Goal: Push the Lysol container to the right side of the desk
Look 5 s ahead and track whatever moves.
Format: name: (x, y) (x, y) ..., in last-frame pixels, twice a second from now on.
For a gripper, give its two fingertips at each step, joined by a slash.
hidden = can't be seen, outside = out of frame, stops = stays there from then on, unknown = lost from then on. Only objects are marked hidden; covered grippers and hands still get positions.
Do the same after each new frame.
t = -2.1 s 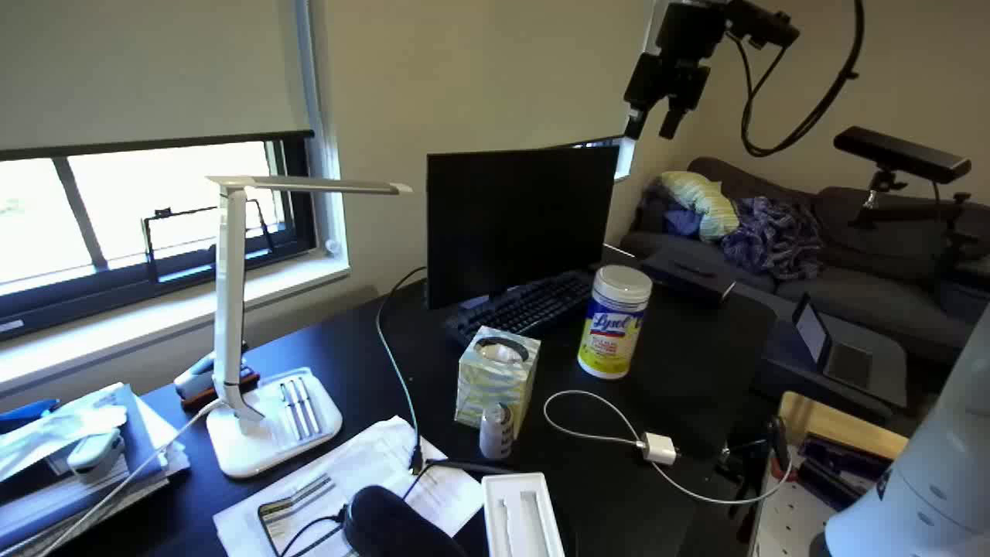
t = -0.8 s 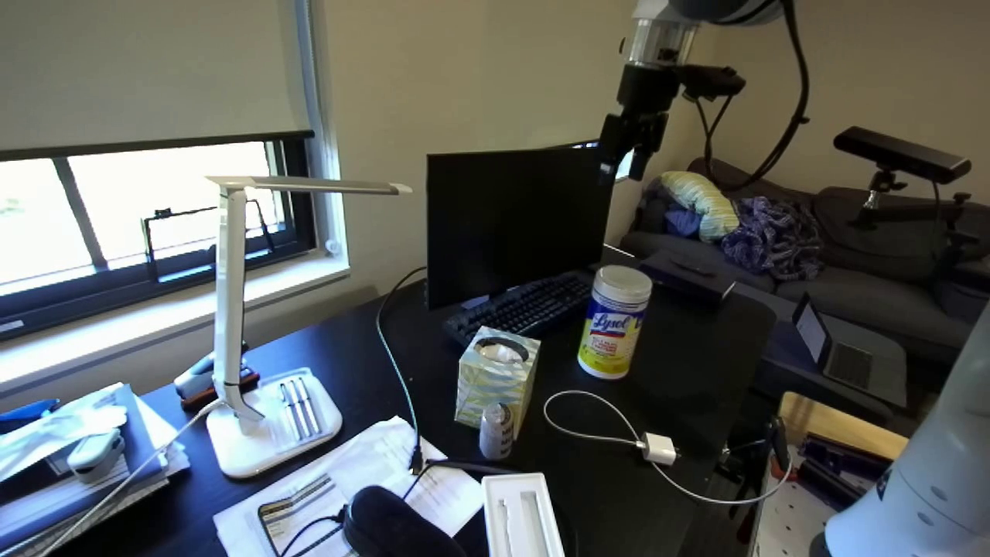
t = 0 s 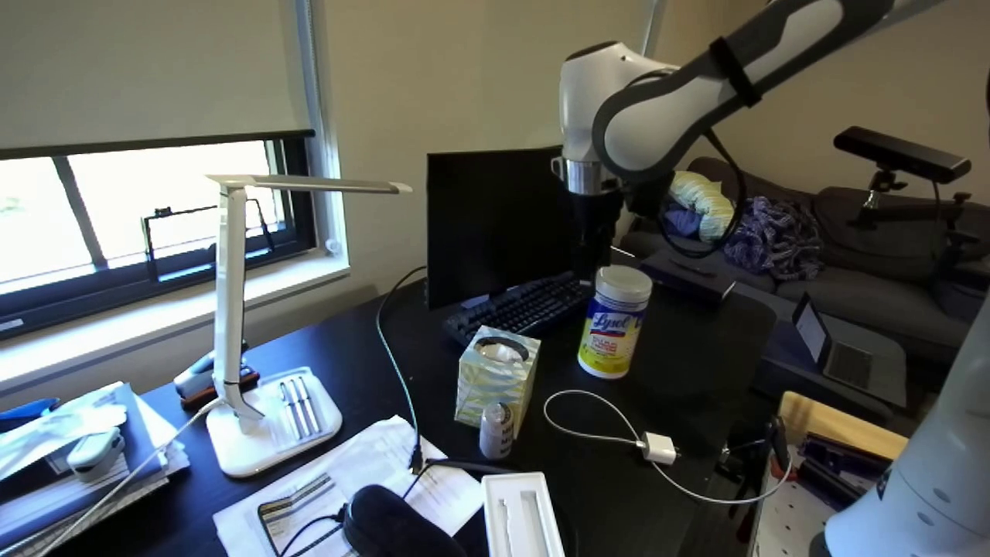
gripper: (604, 265)/(589, 293) (598, 299)/(588, 329) (593, 303)/(587, 334) (593, 303)/(587, 334) (596, 325)/(570, 353) (617, 355)/(582, 379) (604, 352)/(558, 361) (626, 335)/(579, 330) (628, 332)/(581, 325) (620, 325)/(578, 308) (652, 321)/(610, 307)

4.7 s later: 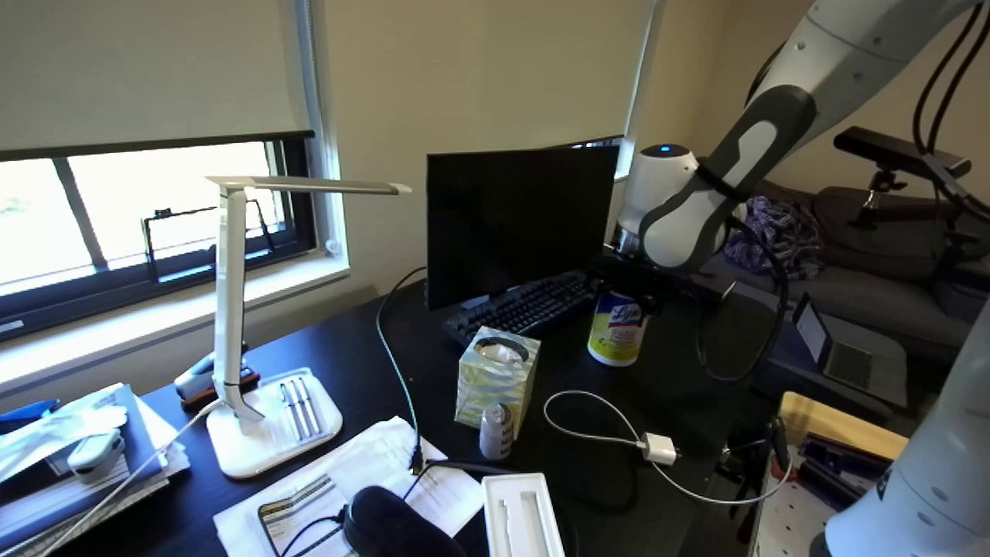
yellow Lysol wipes container: (622, 314) (635, 308) (645, 302) (651, 296) (656, 288) (664, 284) (667, 281) (667, 276) stops
gripper: (638, 323)/(597, 308) (658, 317)/(617, 302) (672, 295)/(632, 282) (668, 298)/(628, 287) (673, 292)/(636, 283) (684, 281)/(647, 271) (689, 271)/(653, 262) (687, 273)/(651, 268) (686, 272)/(650, 270) (660, 280)/(624, 279) (626, 306)/(590, 312)

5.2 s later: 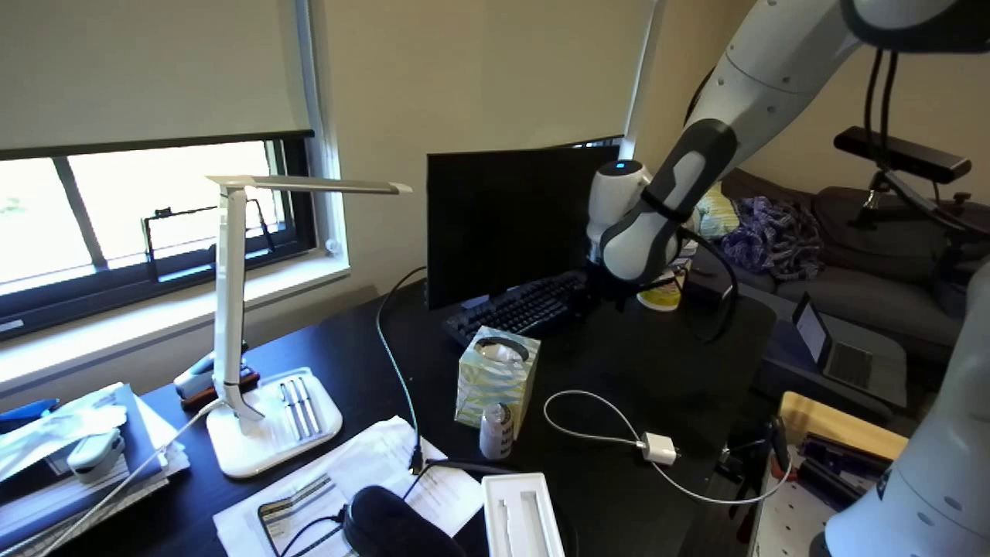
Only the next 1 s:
gripper: (618, 310)/(583, 321) (611, 297)/(574, 309) (646, 286)/(613, 302)

